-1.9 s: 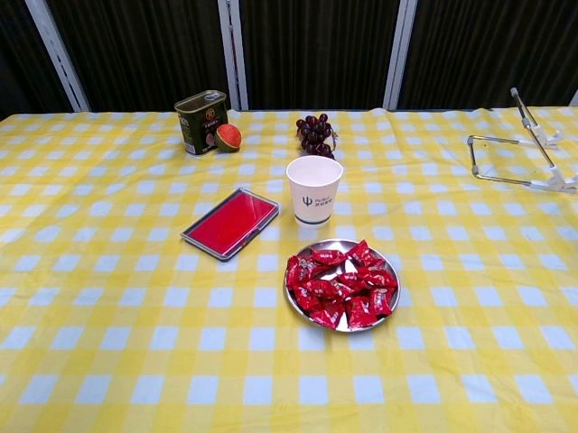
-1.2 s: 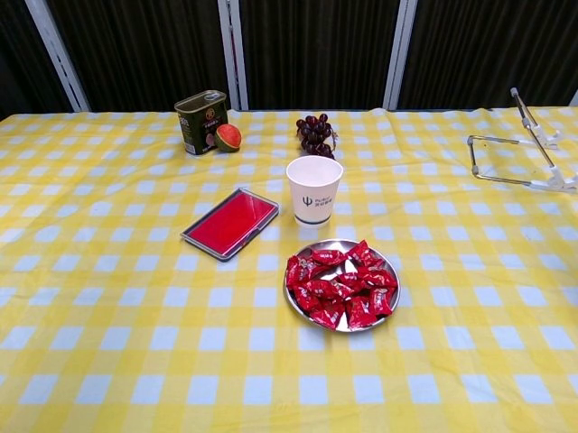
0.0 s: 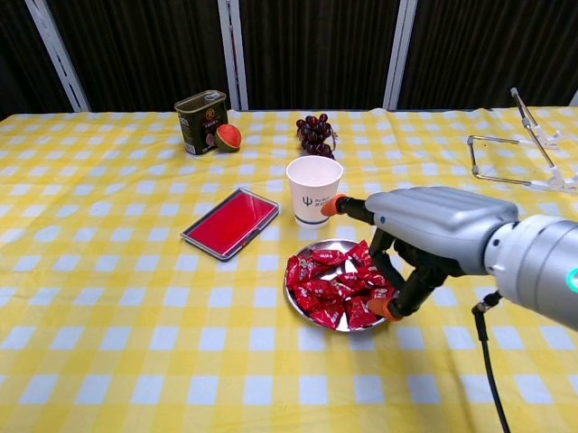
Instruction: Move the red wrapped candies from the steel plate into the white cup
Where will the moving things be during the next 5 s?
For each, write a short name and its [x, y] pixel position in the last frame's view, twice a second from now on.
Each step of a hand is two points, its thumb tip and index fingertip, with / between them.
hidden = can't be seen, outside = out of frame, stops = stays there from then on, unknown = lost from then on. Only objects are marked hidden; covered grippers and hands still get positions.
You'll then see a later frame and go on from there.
red wrapped candy: [294, 272] [294, 272] [294, 272] [294, 272] [287, 276] [272, 292] [268, 370] stops
red wrapped candy: [311, 268] [311, 268] [310, 268] [309, 269] [303, 276] [293, 291] [265, 318] stops
red wrapped candy: [329, 257] [329, 257] [329, 257] [328, 259] [328, 266] [333, 264] [327, 251] [315, 198] [304, 162] [303, 145] [311, 153]
red wrapped candy: [363, 255] [363, 255] [361, 258] [358, 259] [351, 258] [348, 261] [350, 248] [339, 195] [323, 159] [320, 143] [325, 150]
red wrapped candy: [353, 281] [350, 281] [350, 280] [347, 276] [344, 275] [347, 272] [348, 257] [340, 256] stops
red wrapped candy: [377, 278] [377, 278] [377, 278] [376, 277] hidden hidden [362, 275] stops
red wrapped candy: [321, 289] [321, 289] [320, 288] [317, 284] [311, 284] [310, 290] [298, 291] stops
red wrapped candy: [340, 290] [340, 290] [340, 289] [336, 284] [329, 287] [323, 285] [331, 294] stops
red wrapped candy: [306, 299] [306, 299] [306, 299] [306, 299] [305, 302] [312, 316] [306, 308] stops
red wrapped candy: [359, 312] [359, 312] [359, 311] [354, 304] [348, 297] [352, 296] [358, 317] stops
right robot hand: [368, 305]/[322, 212] [350, 319]/[313, 235] [357, 322]/[324, 244] [351, 318]/[325, 247] [341, 306]/[325, 261] [335, 286]/[323, 270] [331, 262]/[326, 245] [320, 209]/[315, 193] [307, 173]/[304, 158] [305, 156]/[303, 142] [312, 163]/[310, 149]

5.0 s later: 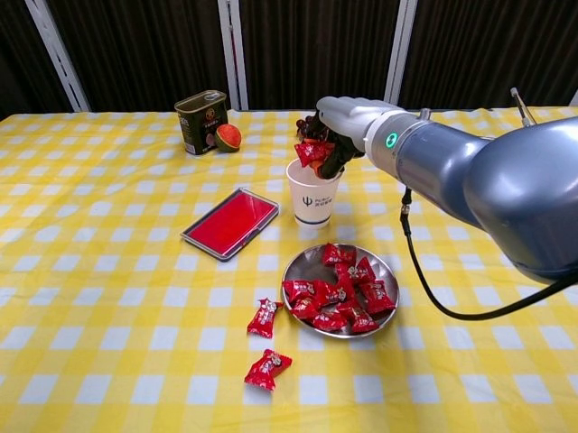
round steel plate: [340, 290] [340, 290] [340, 290] [340, 290] [340, 290] [340, 290] [340, 290] [341, 291] [342, 295] [346, 315] [347, 319]
red wrapped candy: [325, 150] [322, 157] [317, 162] hidden hidden hidden hidden hidden hidden hidden hidden
red wrapped candy: [340, 256] [340, 256] [340, 256] [340, 256] [340, 256] [340, 256] [340, 257] [341, 261] [341, 270] [338, 265] [323, 219]
red wrapped candy: [360, 272] [360, 272] [360, 272] [360, 272] [360, 272] [360, 272] [360, 272] [361, 273] [361, 274] [357, 258] [342, 210]
red wrapped candy: [299, 290] [299, 290] [299, 290] [299, 290] [299, 290] [299, 290] [299, 290] [300, 290] [302, 294] [305, 310] [305, 313]
red wrapped candy: [330, 293] [330, 293] [330, 293] [330, 293] [330, 293] [330, 293] [330, 293] [330, 293] [332, 296] [331, 315] [331, 319]
red wrapped candy: [306, 308] [306, 308] [306, 308] [306, 308] [306, 308] [306, 308] [306, 308] [308, 309] [313, 315] [317, 340] [318, 345]
red wrapped candy: [330, 320] [330, 320] [330, 320] [330, 320] [330, 320] [330, 320] [330, 320] [334, 321] [337, 327] [345, 350] [347, 354]
red wrapped candy: [358, 317] [358, 317] [358, 317] [358, 317] [358, 317] [358, 317] [357, 316] [356, 311] [356, 312] [364, 332] [366, 336]
red wrapped candy: [377, 297] [377, 297] [377, 297] [377, 297] [377, 297] [377, 297] [377, 297] [377, 295] [376, 298] [385, 323] [387, 328]
right robot hand: [312, 163]/[310, 149] [317, 164]/[306, 150] [311, 171]/[296, 123] [307, 172]/[292, 111] [320, 215]/[295, 143] [351, 285]/[318, 208] [370, 316]/[341, 247] [371, 310]/[347, 257] [367, 300]/[347, 263] [356, 278]/[345, 257] [337, 227]/[330, 210]

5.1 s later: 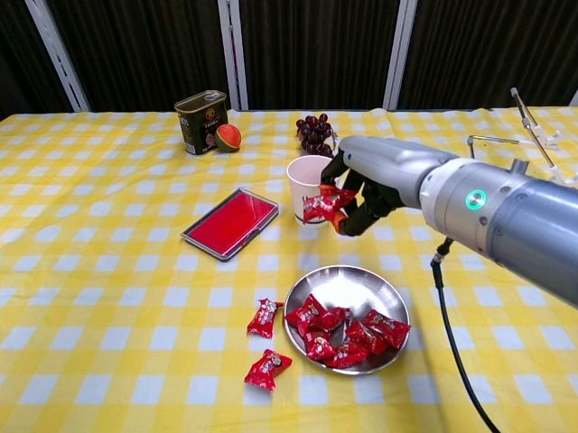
red wrapped candy: [319, 207] [309, 156] [312, 153] [308, 167] [311, 183] [310, 180] hidden hidden hidden hidden hidden
red wrapped candy: [339, 198] [326, 148] [326, 146] [321, 155] [320, 158] [319, 175] stops
right robot hand: [333, 216]/[327, 198] [321, 165]/[315, 149] [322, 161]/[317, 147] [320, 169]/[312, 155] [322, 164]/[310, 150] [319, 169]/[304, 140] [314, 184]/[295, 147] [332, 248]/[304, 194] [370, 334]/[328, 265] [362, 363]/[317, 293] [355, 360]/[317, 295]

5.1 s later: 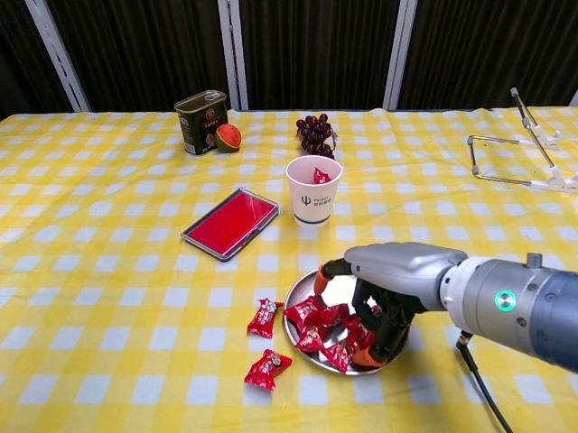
round steel plate: [346, 319] [362, 343] stops
red wrapped candy: [304, 311] [317, 324] stops
red wrapped candy: [331, 317] [335, 321] [324, 283] [309, 207] [294, 157] [300, 146] [307, 159] [307, 178] stops
red wrapped candy: [311, 338] [319, 355] [326, 358] stops
red wrapped candy: [340, 354] [349, 371] [354, 373] stops
red wrapped candy: [360, 331] [356, 320] [343, 281] [325, 202] [311, 149] [315, 135] [323, 151] [329, 172] stops
red wrapped candy: [385, 325] [400, 344] stops
right robot hand: [354, 358]/[318, 294] [346, 327]/[336, 312] [334, 289]/[326, 276] [319, 213]/[312, 199] [303, 164]/[299, 151] [307, 153]/[302, 139] [314, 156]/[304, 136] [321, 152]/[305, 122] [332, 139]/[314, 94] [365, 184]/[328, 127] [318, 288]/[269, 242]

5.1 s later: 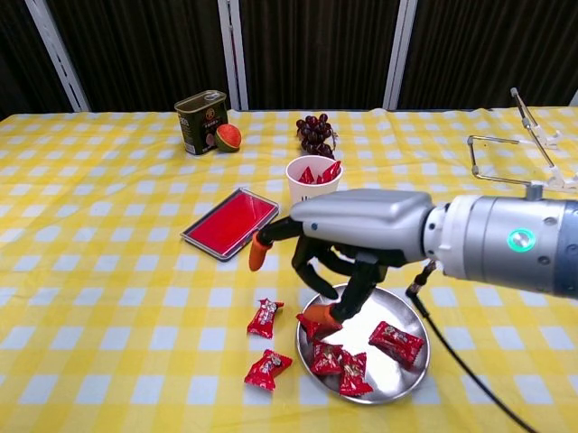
red wrapped candy: [268, 370] [268, 370] [268, 370] [268, 370] [268, 370] [271, 373] [272, 377] [266, 352] [264, 272] [278, 182] [291, 155]
right robot hand: [304, 312]/[254, 270] [286, 359]/[250, 330] [277, 370]/[244, 340] [275, 377]/[244, 347] [274, 381]/[246, 352] [278, 386]/[255, 360] [279, 386]/[263, 366] [272, 357]/[262, 342] [271, 276]/[263, 261] [284, 185]/[279, 173] [295, 159]/[292, 147]

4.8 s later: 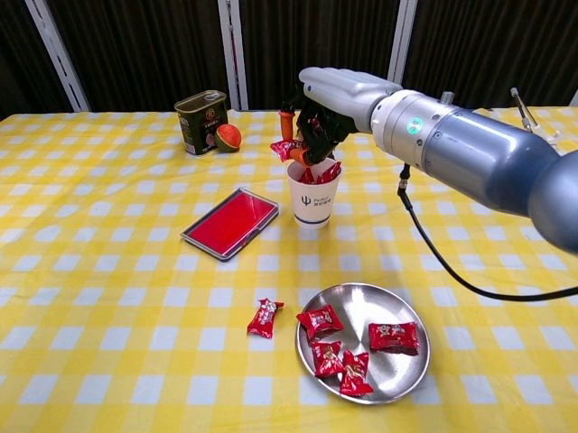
red wrapped candy: [286, 149] [298, 165] [312, 178] [312, 179] hidden [312, 179] stops
red wrapped candy: [265, 318] [265, 318] [265, 318] [265, 318] [265, 318] [265, 318] [265, 318] [265, 318] [267, 325] [266, 332] [262, 320]
right robot hand: [291, 152]/[288, 141] [302, 168]/[299, 157] [302, 165]/[292, 148] [273, 189]/[256, 166] [255, 264]/[236, 240] [258, 300]/[238, 275] [260, 316]/[241, 290] [264, 326]/[243, 297] [274, 330]/[263, 308] [274, 335]/[267, 317] [269, 323]/[264, 307]

